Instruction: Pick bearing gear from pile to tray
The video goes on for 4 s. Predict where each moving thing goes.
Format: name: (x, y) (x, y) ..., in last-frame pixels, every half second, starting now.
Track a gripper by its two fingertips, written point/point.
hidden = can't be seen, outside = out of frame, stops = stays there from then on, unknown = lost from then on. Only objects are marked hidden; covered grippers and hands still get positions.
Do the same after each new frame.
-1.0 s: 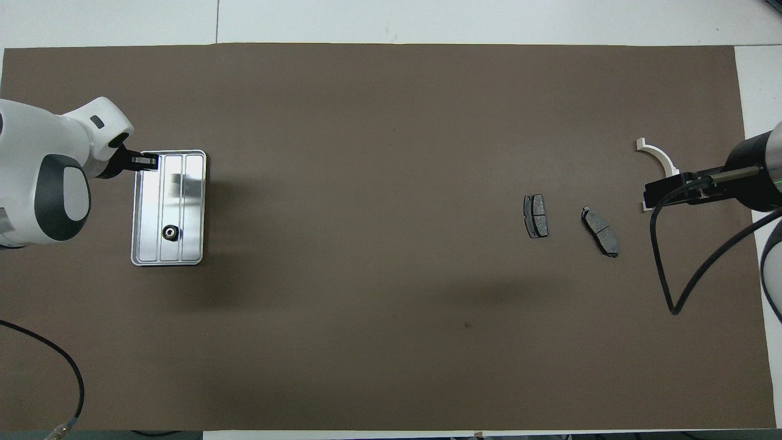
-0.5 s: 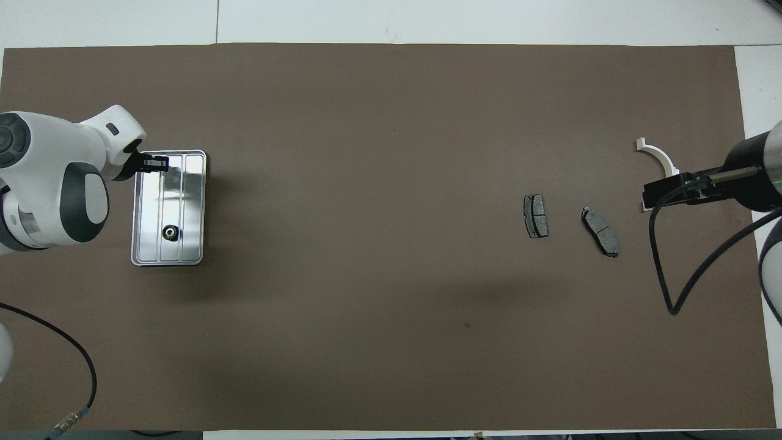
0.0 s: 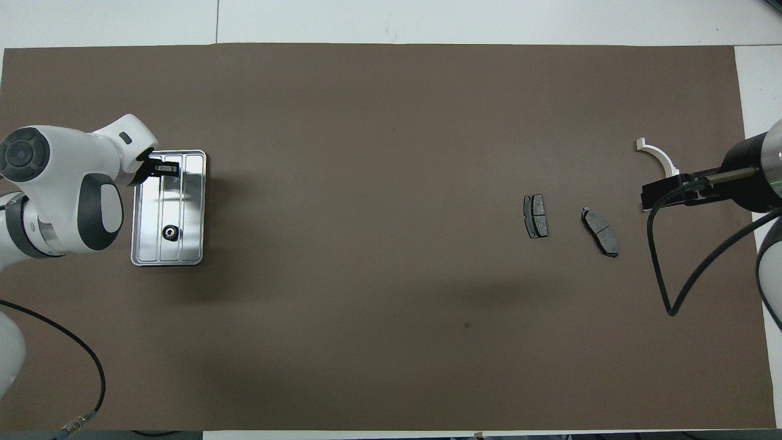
robot's left gripper: (171, 168)/(160, 167) (171, 167)/(160, 167) (171, 167)/(160, 167) (181, 169)/(150, 167) (185, 170)/(144, 168) (159, 159)/(113, 155) (126, 173)/(69, 167) (119, 227)/(51, 227) (118, 207)/(50, 208)

